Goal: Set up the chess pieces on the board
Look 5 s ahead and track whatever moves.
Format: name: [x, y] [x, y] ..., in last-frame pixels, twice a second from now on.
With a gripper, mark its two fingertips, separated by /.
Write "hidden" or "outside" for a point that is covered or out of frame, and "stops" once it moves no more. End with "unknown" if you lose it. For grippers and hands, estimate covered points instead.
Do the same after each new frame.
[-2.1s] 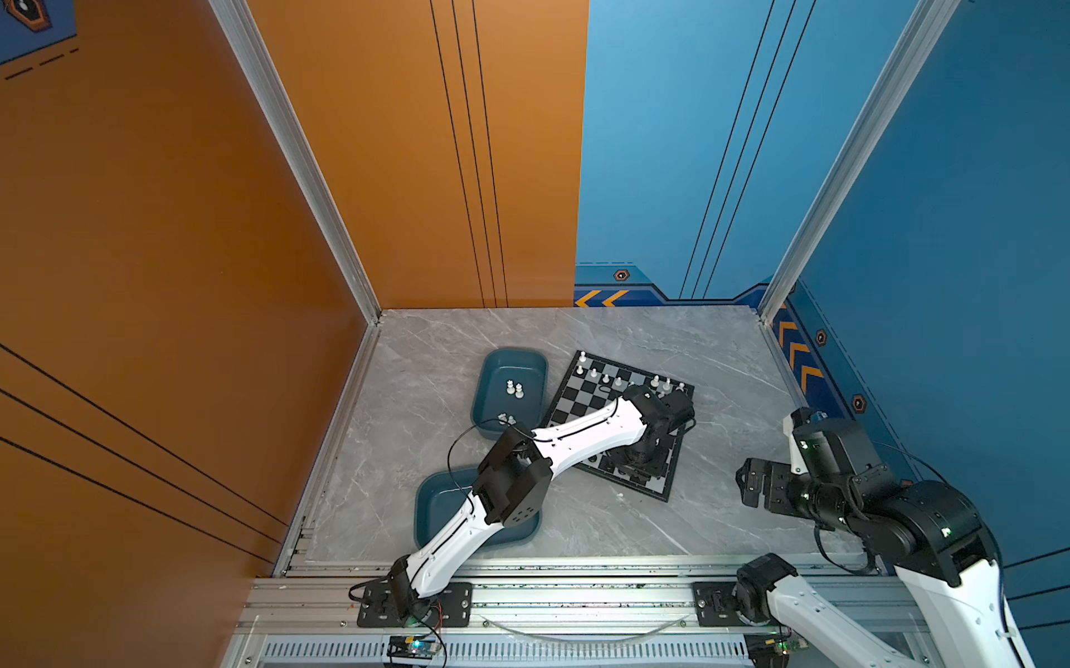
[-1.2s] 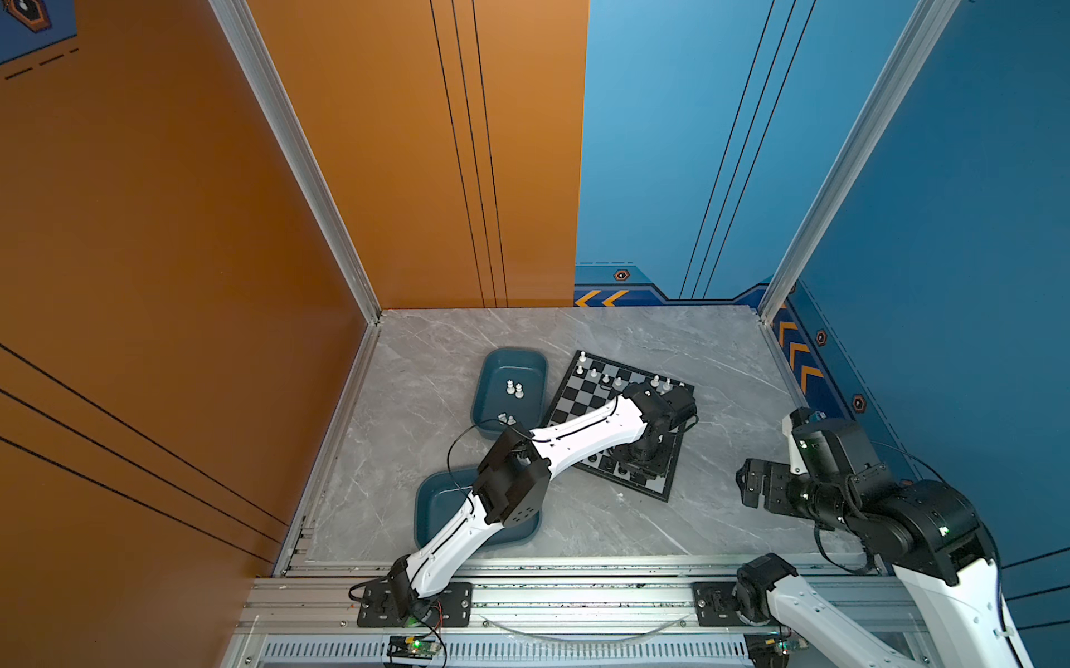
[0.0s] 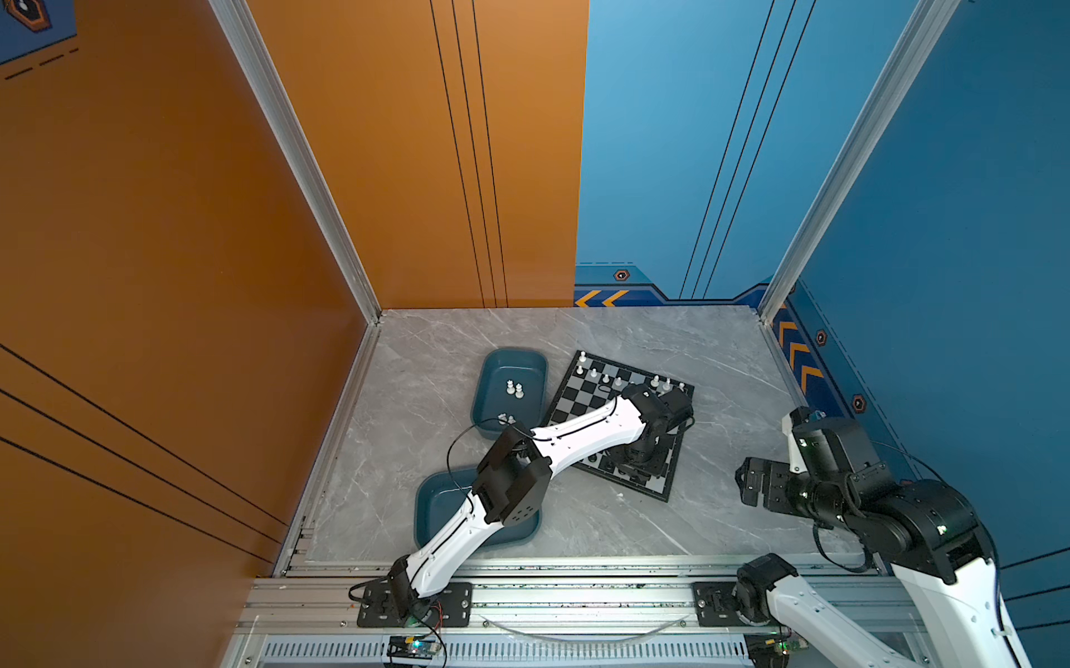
robot's left gripper: [633, 474]/[642, 478] [633, 475]/[642, 478] [635, 476]/[642, 479] [630, 472]/[645, 478] [637, 456]/[656, 462] [646, 457]/[663, 465] [649, 460]/[664, 468] [649, 465]/[660, 472] [654, 465]/[660, 468] [657, 471]/[660, 473] [657, 481]/[660, 483]

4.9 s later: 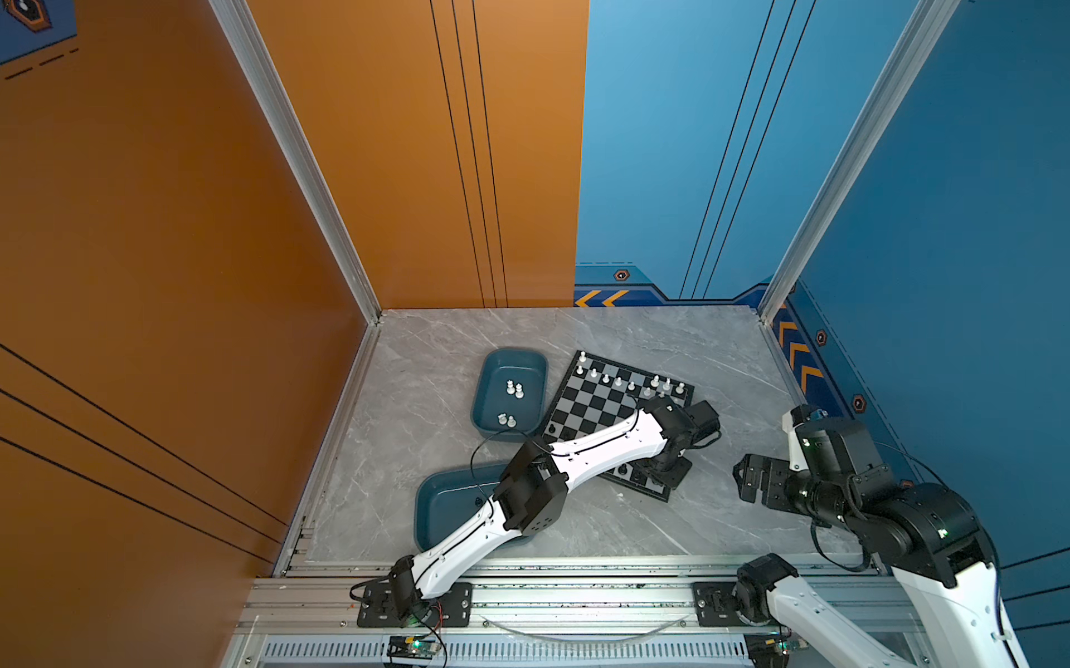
robot's left gripper: [657, 480]/[660, 482] [652, 482]/[662, 489] [655, 446]/[671, 456] [479, 395]/[503, 390] [412, 471]/[435, 453] [399, 456]/[417, 436] [388, 464]/[405, 444] stops
robot's right gripper: [734, 470]/[791, 482] [735, 471]/[792, 483] [733, 467]/[790, 478] [657, 429]/[695, 426] [546, 433]/[564, 422] [488, 470]/[503, 454] [472, 501]/[483, 486] [478, 505]/[485, 495] stops

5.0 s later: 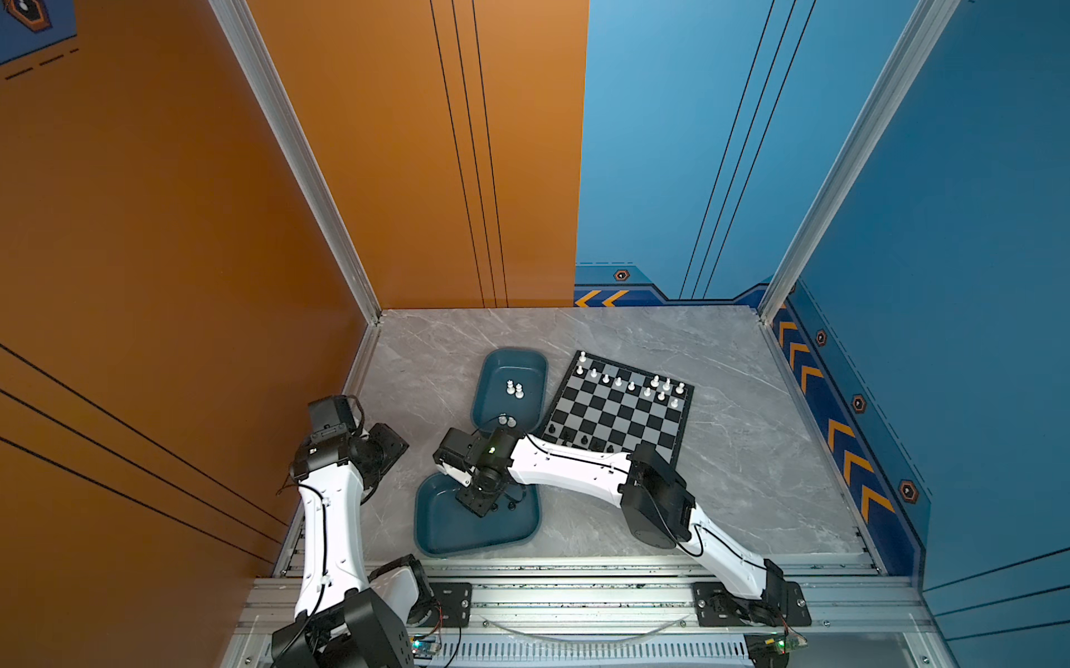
robot's left gripper: [389, 462]/[405, 443] [389, 462]/[404, 443] [387, 459]/[404, 439] [408, 432]/[427, 414] [460, 415]/[482, 404] [507, 403]/[528, 396] [506, 402]/[527, 396] [503, 397]/[524, 391] [499, 397]/[520, 390] [499, 397]/[519, 390] [457, 418]/[479, 407]
robot's right gripper: [474, 504]/[479, 498] [476, 503]/[478, 500] [481, 486]/[483, 484] [510, 425]/[513, 423] [579, 419]/[582, 418] [626, 437]/[628, 436] [632, 446]/[634, 445] [628, 453]/[631, 452] [624, 453]/[630, 451] [619, 451]/[637, 446] [580, 417]/[594, 411]

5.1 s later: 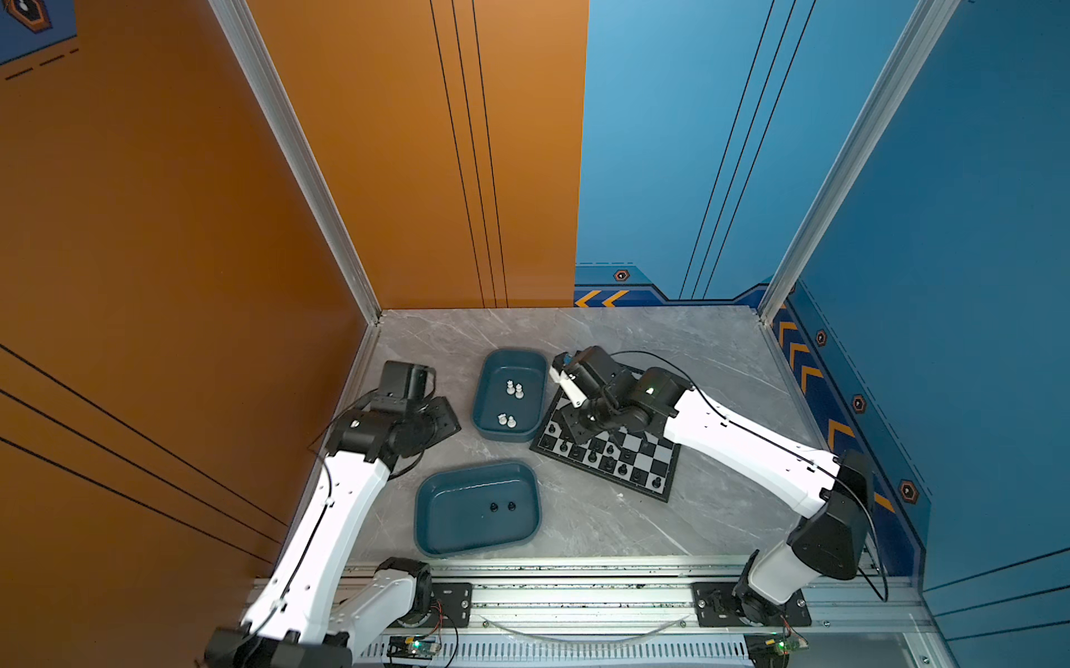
robot's left gripper: [434, 432]/[457, 418] [414, 471]/[437, 455] [417, 474]/[440, 457] [416, 464]/[438, 447] [416, 457]/[437, 440] [414, 456]/[435, 440] [413, 456]/[434, 439] [411, 455]/[431, 439] [411, 455]/[431, 438] [409, 451]/[429, 434] [419, 441]/[438, 424]
robot's right gripper: [561, 426]/[573, 419] [513, 492]/[523, 482] [508, 513]/[521, 500] [514, 511]/[524, 500] [507, 506]/[516, 497] [508, 501]/[516, 493] [507, 506]/[515, 499] [509, 507]/[515, 502] [512, 505]/[514, 502] [514, 486]/[517, 484] [529, 435]/[532, 433]

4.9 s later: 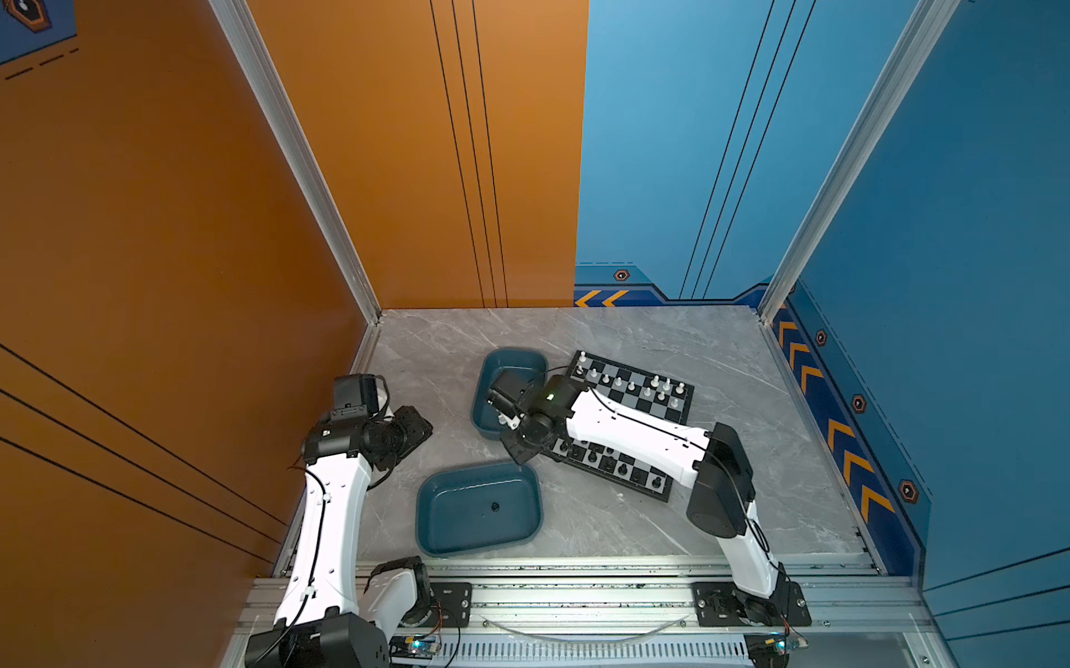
robot's left gripper: [413, 444]/[432, 427] [464, 418]/[484, 406] [493, 404]/[514, 395] [495, 402]/[515, 392] [493, 402]/[514, 392] [491, 401]/[511, 392] [480, 403]/[501, 392] [409, 451]/[429, 433] [407, 465]/[427, 446] [414, 462]/[432, 444] [416, 461]/[434, 444]
robot's right gripper: [520, 448]/[523, 446] [600, 437]/[603, 436] [647, 450]/[650, 450] [644, 454]/[647, 454] [642, 460]/[645, 460] [638, 460]/[651, 457] [625, 430]/[643, 425] [550, 441]/[565, 432] [498, 483]/[511, 471] [499, 504]/[512, 493] [498, 510]/[510, 500]

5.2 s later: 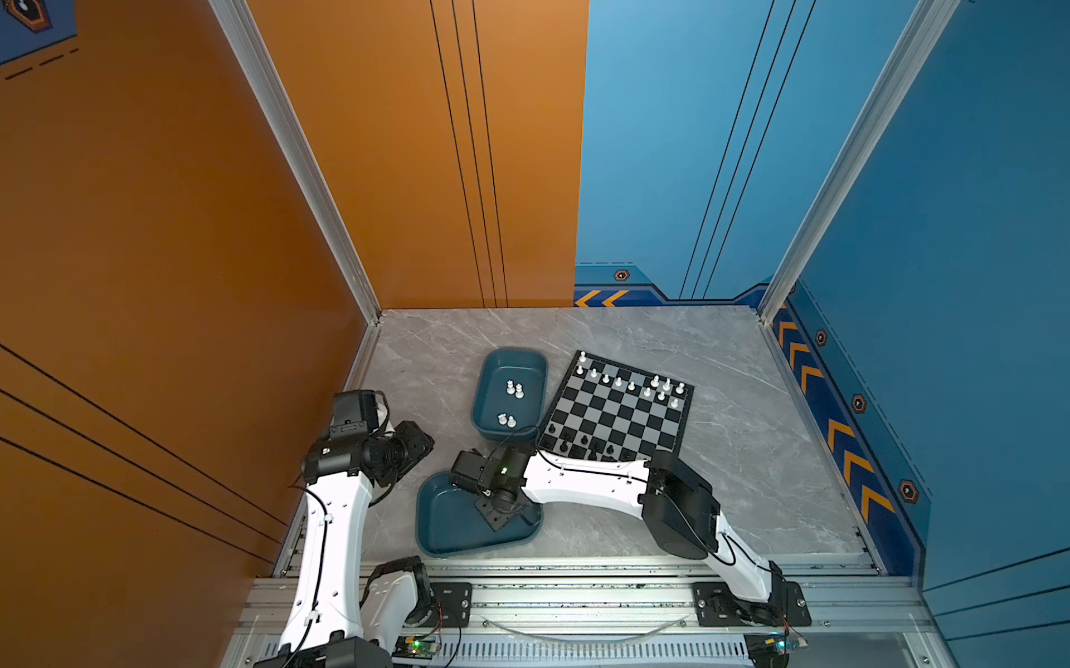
robot's left gripper: [415, 459]/[433, 442] [415, 457]/[433, 440] [415, 457]/[433, 440] [415, 457]/[433, 440] [414, 457]/[431, 440] [415, 448]/[434, 430] [474, 407]/[494, 396] [505, 389]/[525, 380] stops
robot's right gripper: [497, 513]/[509, 503] [489, 510]/[501, 500] [491, 510]/[501, 501] [492, 507]/[497, 502] [495, 502]/[498, 500] [539, 424]/[543, 422] [641, 440]/[644, 438] [665, 460]/[668, 460] [660, 464]/[663, 464] stops

